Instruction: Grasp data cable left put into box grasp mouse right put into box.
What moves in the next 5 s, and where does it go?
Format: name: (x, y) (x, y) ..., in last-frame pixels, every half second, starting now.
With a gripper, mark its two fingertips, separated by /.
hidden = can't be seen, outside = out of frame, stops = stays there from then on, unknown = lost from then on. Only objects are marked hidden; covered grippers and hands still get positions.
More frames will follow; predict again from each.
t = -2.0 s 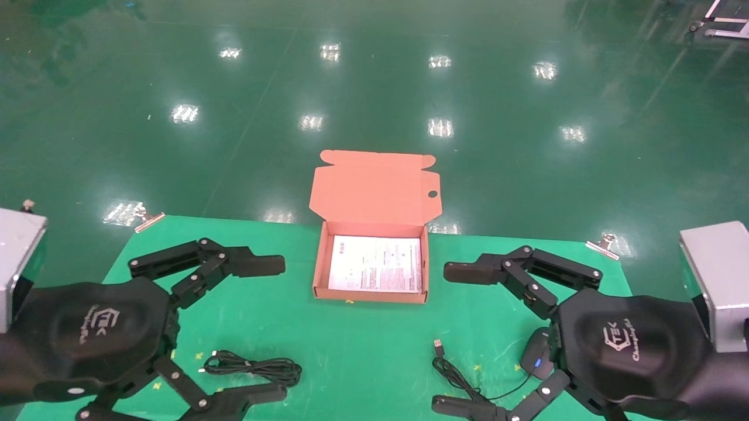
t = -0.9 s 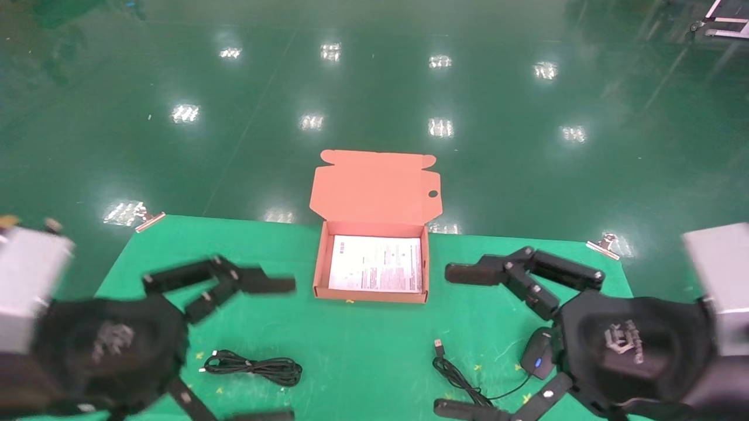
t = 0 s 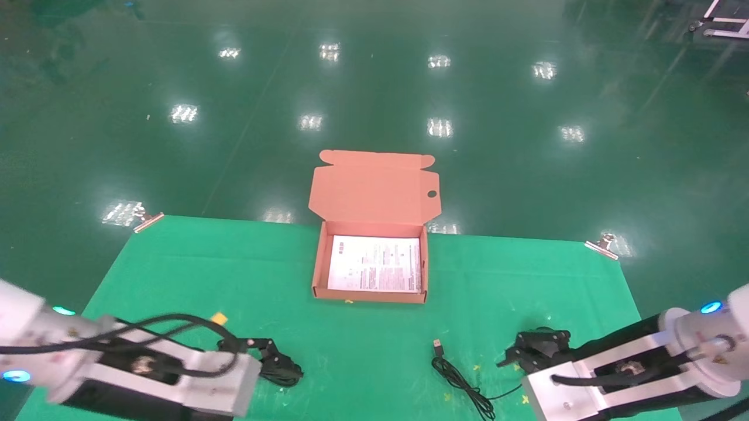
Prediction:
coiled black data cable: (253, 368) (253, 368) (253, 368) (253, 368) (253, 368) (253, 368) (253, 368) (255, 368) (247, 350) (255, 260) (266, 174)
black wired mouse: (540, 353) (540, 353) (540, 353) (540, 353) (540, 353) (540, 353) (540, 353) (540, 353) (533, 345) (462, 260) (388, 179)
robot's left gripper: outside/(289, 390) outside/(260, 373) (250, 412)/(257, 362) (252, 401)/(252, 355) (250, 397)/(249, 352) (250, 395)/(250, 352) (252, 391)/(251, 357) (254, 382)/(253, 367) (250, 362)/(250, 356) (240, 248)/(240, 242) (276, 170)/(276, 163)
robot's right gripper: outside/(503, 384) outside/(513, 383) outside/(492, 369) (473, 418)/(468, 368) (470, 420)/(468, 372) outside/(474, 376) (471, 419)/(470, 379) (468, 407)/(468, 389) (473, 370)/(474, 365) (465, 218)/(467, 214) (384, 110)/(385, 105)

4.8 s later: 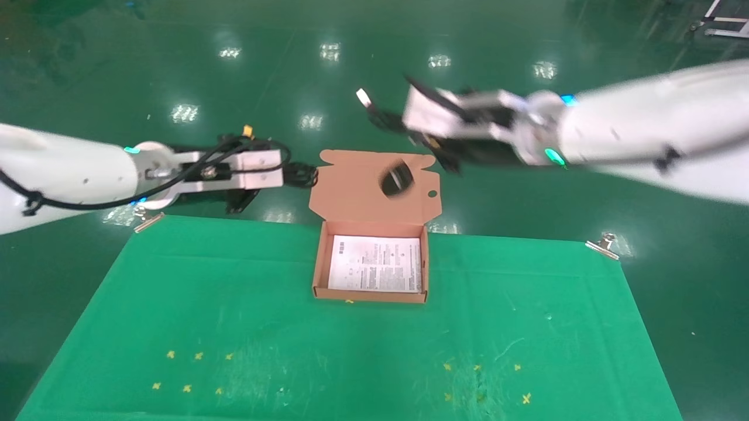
coiled black data cable: (267, 178) (264, 169) (239, 172) (205, 184) (206, 184) (206, 184) (206, 184) (206, 184) (228, 195) (288, 220) (349, 248)
black wired mouse: (396, 180) (377, 176) (368, 195) (362, 236) (346, 260) (363, 267) (352, 269) stops
robot's left gripper: (264, 189)/(264, 182) (274, 164)/(274, 157) (223, 182)/(222, 176) (196, 192)/(195, 186) (196, 193)/(195, 186) (196, 193)/(195, 186) (196, 193)/(195, 186) (196, 193)/(195, 186) (208, 197)/(207, 191) (284, 226)/(283, 220) (343, 256)/(343, 250)
robot's right gripper: (411, 140)/(412, 135) (364, 102)/(365, 97) (356, 141)/(356, 136) (341, 189)/(342, 185) (341, 213)/(342, 209) (365, 240)/(366, 236) (364, 261)/(365, 257) (368, 269)/(370, 265) (373, 267)/(378, 256) (419, 246)/(430, 219) (478, 249)/(494, 207)

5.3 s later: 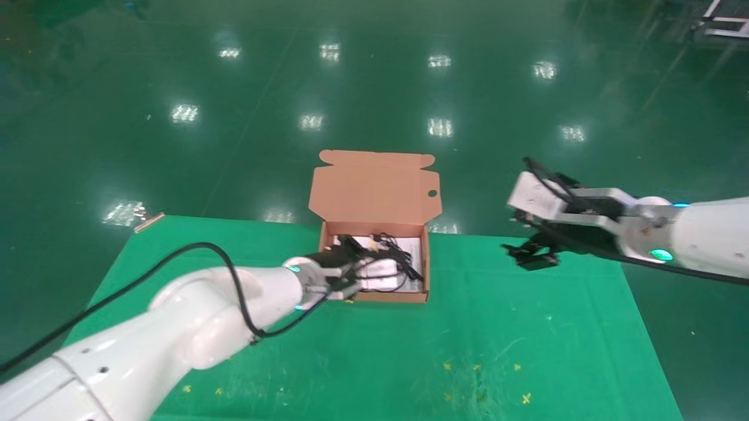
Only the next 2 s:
coiled black data cable: (373, 263) (376, 276) (372, 283) stops
robot's left gripper: (363, 265)/(363, 259) (371, 268)/(371, 262) (369, 266)/(369, 255) (358, 207)/(353, 178) (342, 258)/(326, 221)
robot's right gripper: (505, 243)/(524, 198) (518, 237)/(537, 191) (518, 232)/(537, 186) (528, 200)/(545, 150) (491, 267)/(507, 219)

